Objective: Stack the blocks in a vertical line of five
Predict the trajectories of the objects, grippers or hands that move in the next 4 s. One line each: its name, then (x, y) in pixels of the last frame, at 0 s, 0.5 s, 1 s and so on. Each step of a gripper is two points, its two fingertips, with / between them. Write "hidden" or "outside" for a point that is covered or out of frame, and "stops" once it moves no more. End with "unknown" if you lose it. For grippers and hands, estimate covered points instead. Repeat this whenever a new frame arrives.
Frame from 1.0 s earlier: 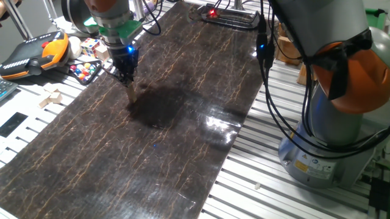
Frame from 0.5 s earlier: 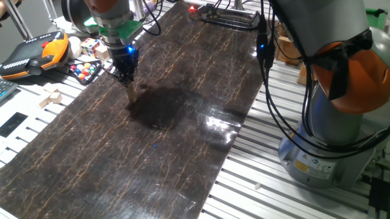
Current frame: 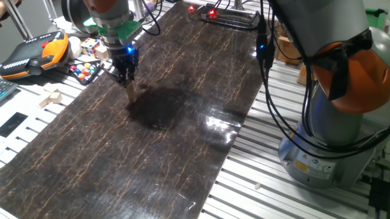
gripper: (125, 85)/(130, 80) (125, 86)/(131, 79) (125, 86)/(131, 79) (124, 84)/(130, 77) (126, 78)/(128, 76) (130, 73)/(131, 73) stops

